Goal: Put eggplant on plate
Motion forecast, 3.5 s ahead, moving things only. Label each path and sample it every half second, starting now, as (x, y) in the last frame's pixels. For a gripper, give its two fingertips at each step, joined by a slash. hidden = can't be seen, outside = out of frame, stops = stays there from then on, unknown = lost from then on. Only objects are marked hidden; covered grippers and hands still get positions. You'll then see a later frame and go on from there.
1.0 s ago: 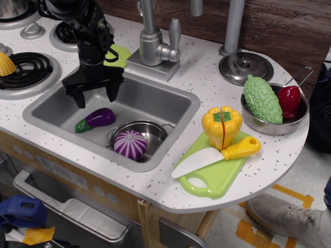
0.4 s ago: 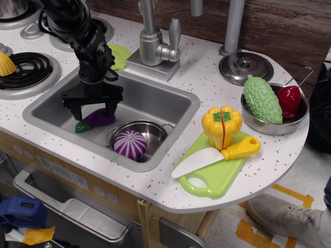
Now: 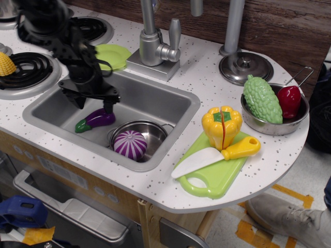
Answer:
purple toy eggplant: (96, 119) (96, 119) (96, 119) (96, 119) (97, 120) (98, 113) (83, 86) (80, 57)
black robot gripper: (81, 109)/(109, 113) (85, 100)/(107, 110) (89, 96)/(108, 112) (91, 110)/(108, 125) (94, 115)/(104, 127) (94, 108)/(105, 118) (80, 83)/(92, 93) (78, 56)/(90, 66)

